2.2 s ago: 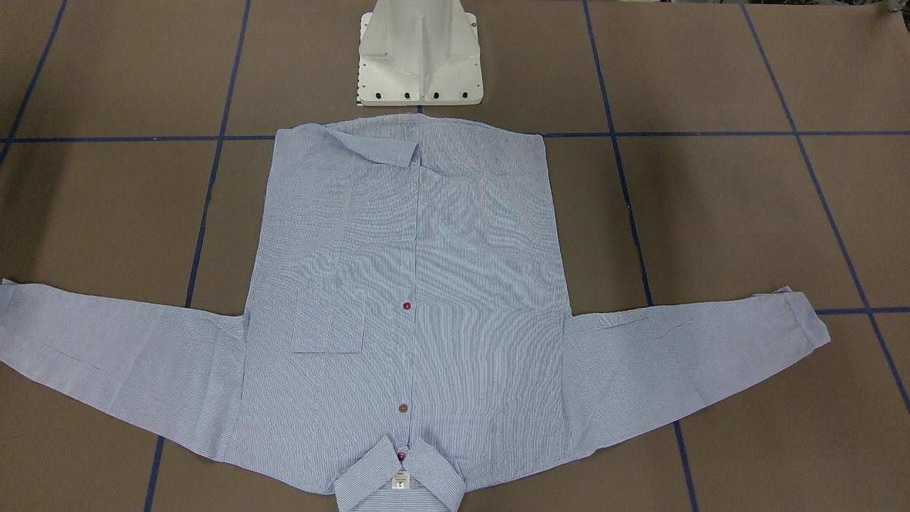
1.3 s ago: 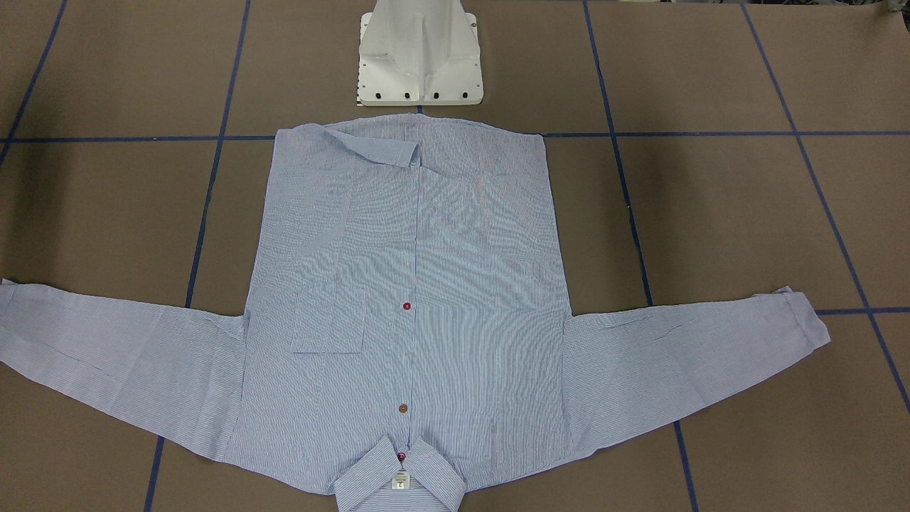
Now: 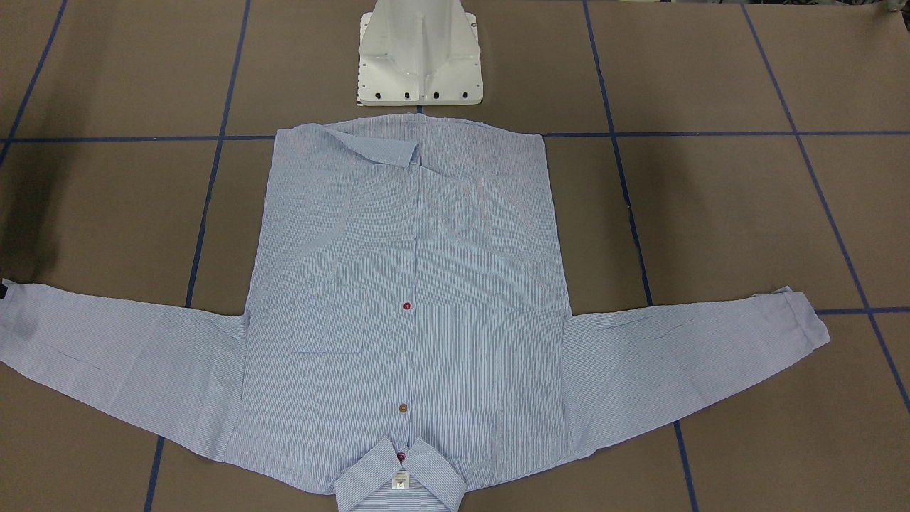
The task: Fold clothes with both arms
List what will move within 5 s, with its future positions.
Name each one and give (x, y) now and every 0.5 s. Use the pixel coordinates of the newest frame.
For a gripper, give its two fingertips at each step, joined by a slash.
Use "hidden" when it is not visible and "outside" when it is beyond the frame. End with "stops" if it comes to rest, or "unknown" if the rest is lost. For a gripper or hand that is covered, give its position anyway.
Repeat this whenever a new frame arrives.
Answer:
light blue striped shirt: (400, 324) (400, 324) (400, 324) (400, 324) (400, 324) (400, 324) (401, 324) (419, 322) (440, 319) stops
robot's right gripper: (1, 296)/outside (12, 296)/outside (12, 295)/outside (8, 297)/outside (6, 297)/outside (6, 295)/(6, 295) (59, 291)/(59, 291) (234, 277)/(234, 277) (408, 265)/(408, 265) (485, 280)/(485, 280) (529, 285)/(499, 297)

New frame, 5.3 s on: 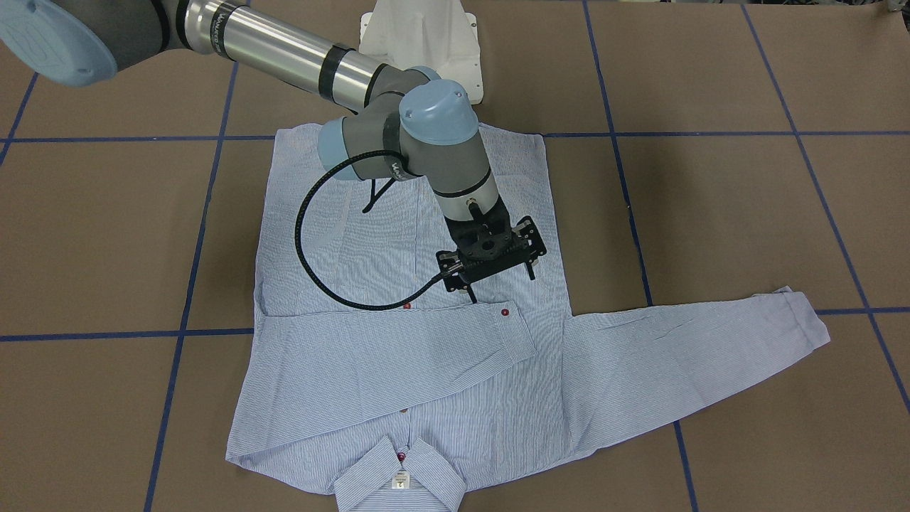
light blue striped shirt: (442, 319) (442, 319) (442, 319) (442, 319) (442, 319) (442, 319) (442, 319) (442, 319) (437, 318) (426, 316) (414, 313)
robot's left gripper: outside outside/(894, 240) (869, 277)/(831, 282) (836, 312)/(804, 320) (820, 315)/(794, 322) (810, 317)/(796, 321) (809, 316)/(798, 319) (798, 317)/(798, 317) (763, 314)/(763, 314) (613, 304)/(613, 304) (449, 301)/(449, 301)
robot's right gripper: (530, 280)/(480, 300) (446, 285)/(389, 302) (316, 257)/(255, 276) (265, 241)/(201, 260) (262, 241)/(198, 260) (263, 241)/(199, 260) (263, 241)/(200, 260) (260, 240)/(196, 259) (229, 233)/(167, 248) (185, 210)/(125, 221) (170, 204)/(109, 213)

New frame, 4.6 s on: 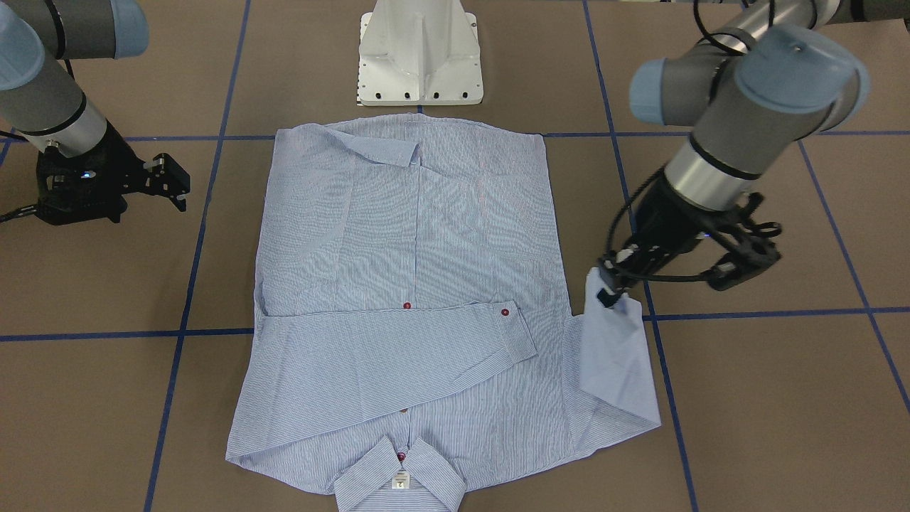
robot's left gripper: (573, 303)/(573, 303) (431, 297)/(430, 297) (386, 283)/(386, 283) (351, 287)/(351, 287) (330, 252)/(308, 256) (392, 230)/(344, 238) (461, 208)/(415, 213) (471, 192)/(425, 197) stops
robot's right gripper: (178, 207)/(117, 217) (170, 204)/(109, 213) (169, 205)/(109, 214) (173, 207)/(112, 215) (187, 209)/(128, 221) (240, 200)/(187, 210) (294, 179)/(248, 183) (298, 159)/(255, 157) (299, 144)/(257, 140) (297, 139)/(260, 135) (292, 139)/(273, 137)

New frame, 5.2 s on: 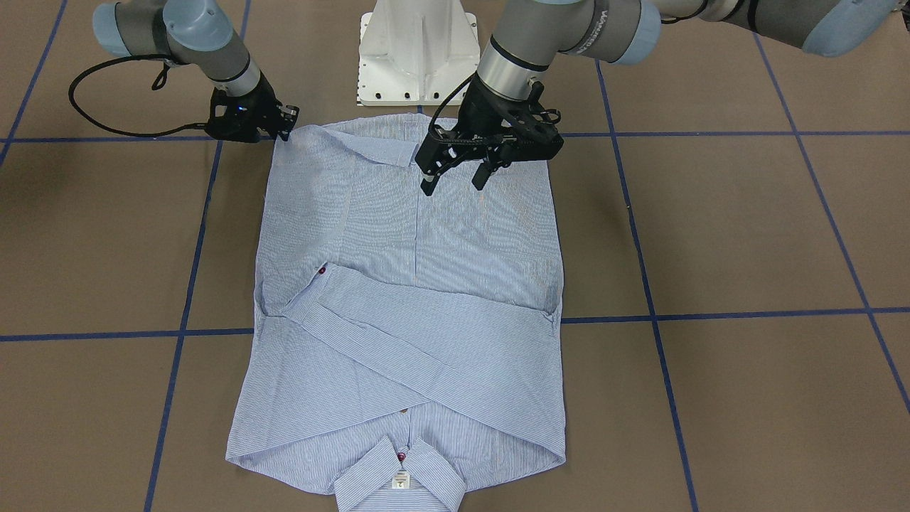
light blue striped shirt: (407, 310) (407, 310) (407, 310) (407, 310) (407, 310) (407, 310) (407, 310) (407, 310) (414, 288) (422, 266) (429, 244)
robot's left gripper: (473, 189)/(426, 193) (478, 190)/(431, 195) (505, 179)/(463, 185) (532, 151)/(492, 157) (550, 146)/(513, 154) (549, 143)/(517, 150) (545, 145)/(523, 150) (535, 144)/(535, 144) (542, 113)/(541, 113) (538, 70)/(537, 70) (532, 44)/(531, 44)
robot's right gripper: (288, 139)/(277, 138) (284, 136)/(282, 136) (289, 129)/(288, 129) (291, 131)/(290, 131) (292, 130)/(291, 130) (291, 130)/(290, 130) (290, 130)/(289, 130) (288, 130)/(287, 130) (293, 113)/(292, 113) (303, 74)/(302, 74) (307, 53)/(306, 53)

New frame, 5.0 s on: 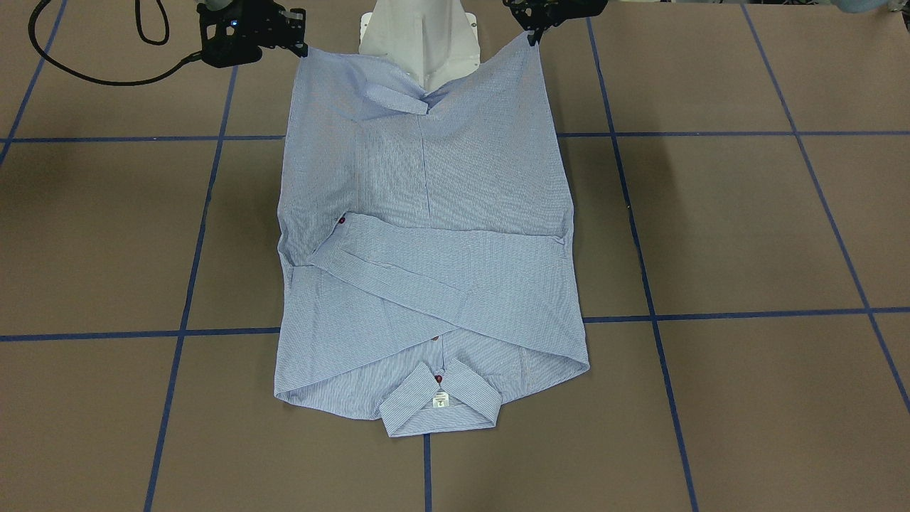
light blue striped shirt: (429, 243) (429, 261) (429, 279) (430, 292) (431, 299) (431, 303) (431, 308) (431, 312) stops
robot's left gripper: (532, 45)/(531, 45) (537, 88)/(536, 88) (576, 160)/(575, 160) (581, 197)/(581, 197) (594, 212)/(593, 212) (611, 232)/(610, 232) (600, 254)/(600, 254) (611, 291)/(610, 291) (611, 316)/(611, 316) (618, 328)/(618, 328) (621, 329)/(619, 329)
robot's right gripper: (306, 54)/(305, 54) (305, 101)/(304, 101) (299, 165)/(298, 165) (274, 206)/(272, 206) (271, 235)/(270, 235) (275, 261)/(274, 261) (271, 288)/(269, 287) (267, 316)/(266, 316) (268, 342)/(267, 341) (265, 360)/(263, 359) (275, 367)/(273, 367)

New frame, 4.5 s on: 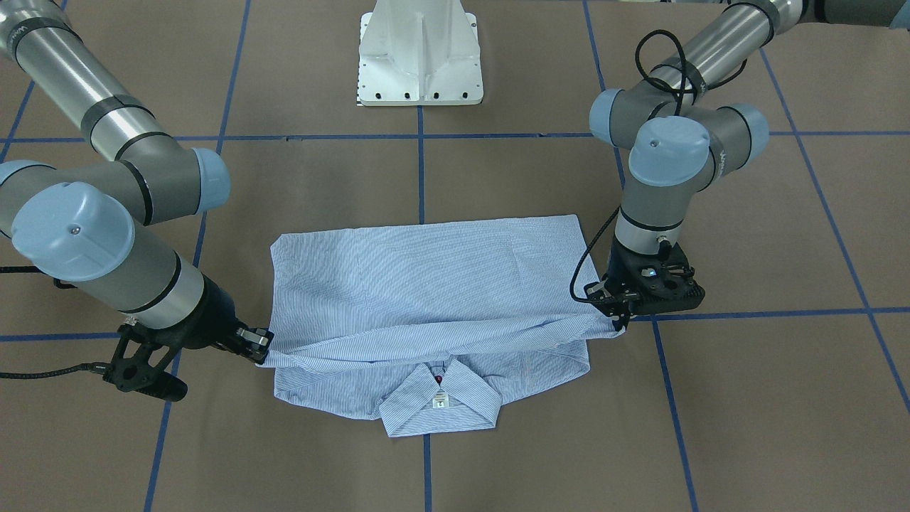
robot's left gripper: (618, 327)/(617, 328) (621, 329)/(619, 329) (647, 329)/(610, 333) (672, 309)/(616, 314) (673, 301)/(616, 306) stops
robot's right gripper: (264, 359)/(263, 359) (274, 367)/(273, 367) (285, 363)/(254, 357) (276, 293)/(227, 289) (299, 256)/(252, 256) (301, 260)/(257, 259) (294, 262)/(279, 262) (289, 263)/(282, 263) (291, 265)/(277, 265) (286, 266)/(278, 266) (287, 255)/(287, 255)

